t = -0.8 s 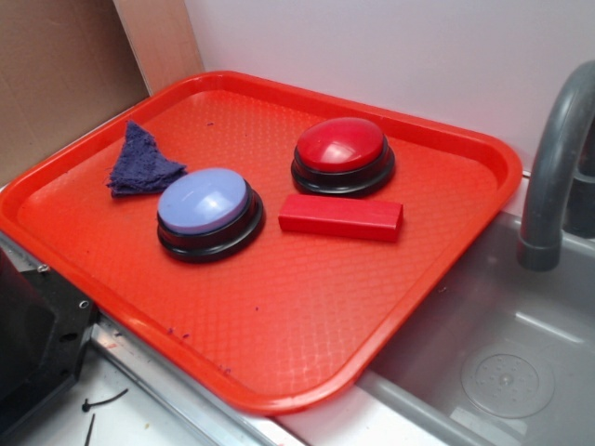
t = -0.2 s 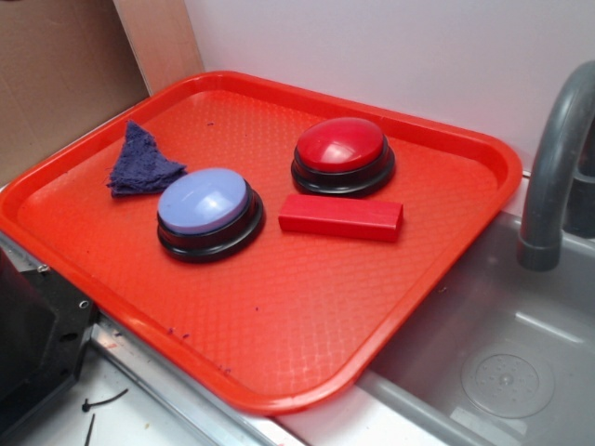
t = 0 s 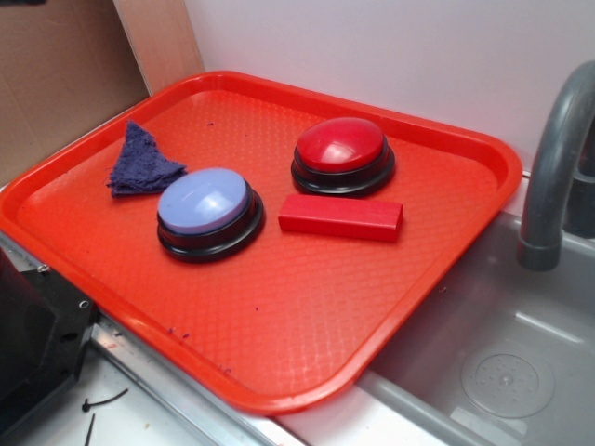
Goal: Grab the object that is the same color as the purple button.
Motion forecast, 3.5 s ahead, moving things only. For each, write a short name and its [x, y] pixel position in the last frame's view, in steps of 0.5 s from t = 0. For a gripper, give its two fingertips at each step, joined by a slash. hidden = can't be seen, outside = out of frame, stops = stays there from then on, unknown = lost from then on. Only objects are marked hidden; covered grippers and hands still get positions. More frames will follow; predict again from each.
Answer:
purple cloth: [142, 165] [142, 165] [143, 166] [144, 166] [145, 167] [143, 153] [130, 72] [112, 5]
robot's right gripper: outside [31, 79]/[113, 56] [99, 152]/[163, 121] [119, 184]/[175, 156] [126, 180]/[162, 161] [133, 166]/[159, 158] [120, 84]/[144, 82] outside

